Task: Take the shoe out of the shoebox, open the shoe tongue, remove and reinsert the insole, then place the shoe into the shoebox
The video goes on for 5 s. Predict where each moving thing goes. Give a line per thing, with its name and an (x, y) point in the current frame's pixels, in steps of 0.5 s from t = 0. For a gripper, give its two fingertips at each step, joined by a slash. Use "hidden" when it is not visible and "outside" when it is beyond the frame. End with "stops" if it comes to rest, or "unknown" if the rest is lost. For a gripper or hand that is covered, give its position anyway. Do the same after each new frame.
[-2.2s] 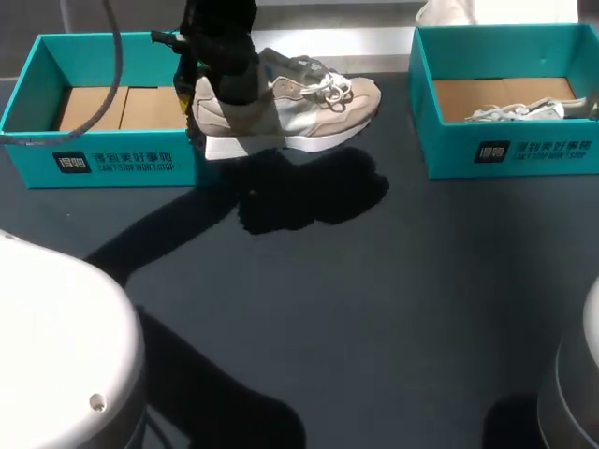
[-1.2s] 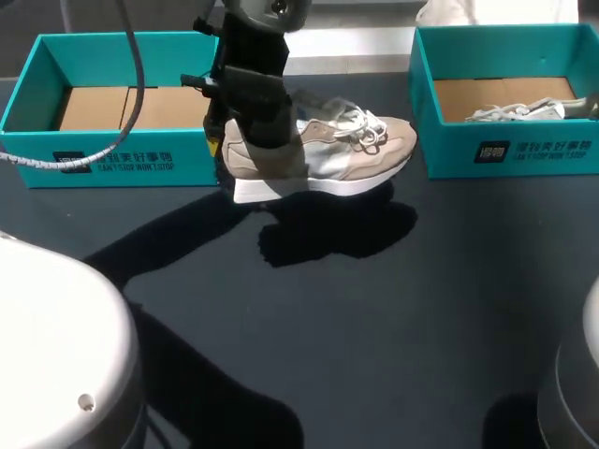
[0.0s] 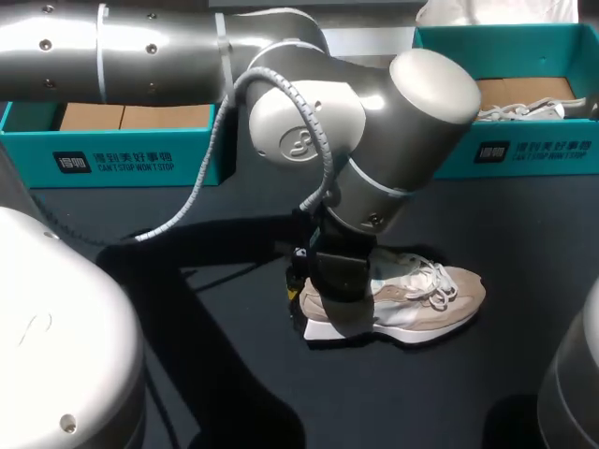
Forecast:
beige sneaker: (387, 299) (378, 313) stops
robot's left gripper: (299, 297)/(292, 296) (293, 321)/(286, 321) (321, 311)/(280, 312) (320, 274)/(270, 290) (308, 262)/(260, 287) (279, 262)/(243, 294) (267, 264)/(241, 302) (262, 270)/(247, 315) (251, 277)/(249, 325) (254, 289)/(262, 335) (254, 290)/(265, 336)

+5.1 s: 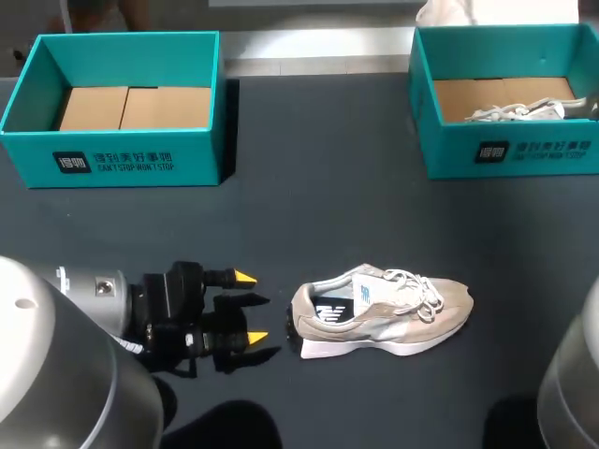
robot's left gripper: (254, 290)/(265, 337) (255, 290)/(266, 336) (279, 298)/(285, 345) (294, 300)/(295, 346) (303, 301)/(306, 347) (311, 297)/(315, 343) (321, 299)/(324, 346) (326, 299)/(331, 344) (329, 299)/(333, 340) stops

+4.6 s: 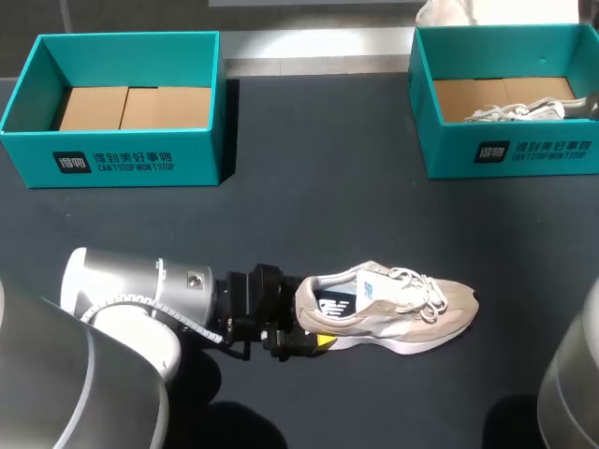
robot's right gripper: outside outside outside outside outside (597, 97)/outside (570, 117)/outside (567, 126)/outside (537, 125)/(580, 114) (485, 149)/(516, 123) (434, 223)/(444, 182)

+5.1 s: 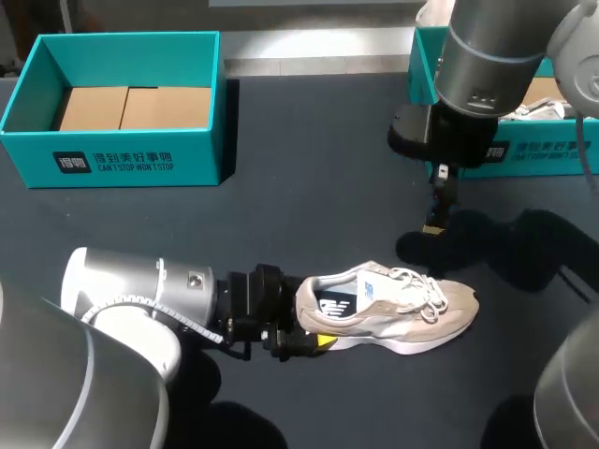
robot's right gripper: (431, 233)/(435, 190) (427, 238)/(431, 194) (403, 255)/(434, 220) (389, 251)/(439, 236) (362, 268)/(420, 265) (351, 282)/(407, 276) (339, 292)/(393, 284) (364, 299)/(415, 286) (391, 306)/(416, 299) (403, 297)/(411, 295) (400, 291)/(401, 291)

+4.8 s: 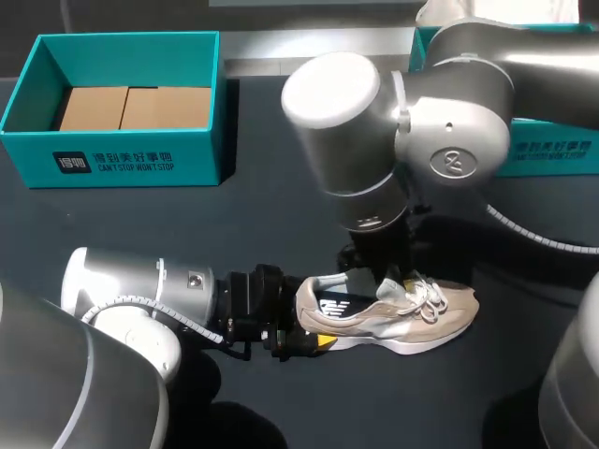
robot's right gripper: (394, 292)/(404, 290) (405, 287)/(406, 287) (416, 284)/(418, 284) (441, 288)/(447, 287) (454, 288)/(479, 286) (467, 300)/(496, 298) (444, 270)/(485, 267) (408, 224)/(462, 210) (391, 226)/(431, 193) (394, 232)/(418, 189) (393, 253)/(393, 206)

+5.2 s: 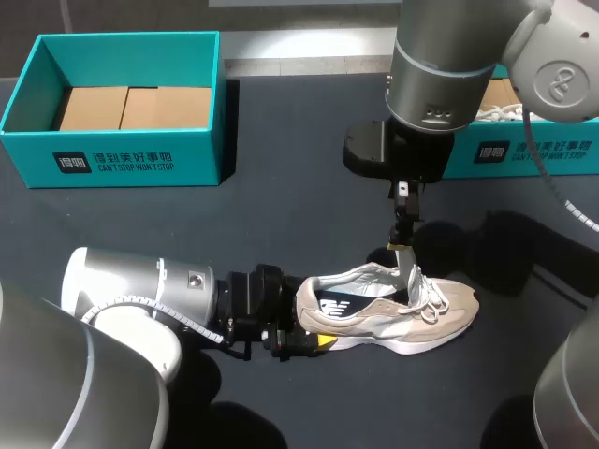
robot's right gripper: (395, 251)/(395, 205) (391, 266)/(387, 220) (381, 289)/(376, 269) (368, 279)/(367, 279) (360, 277)/(360, 277) (360, 285)/(360, 285) (349, 302)/(349, 302) (348, 296)/(348, 296) (345, 303)/(344, 291) (352, 317)/(350, 301) (349, 312)/(349, 311)

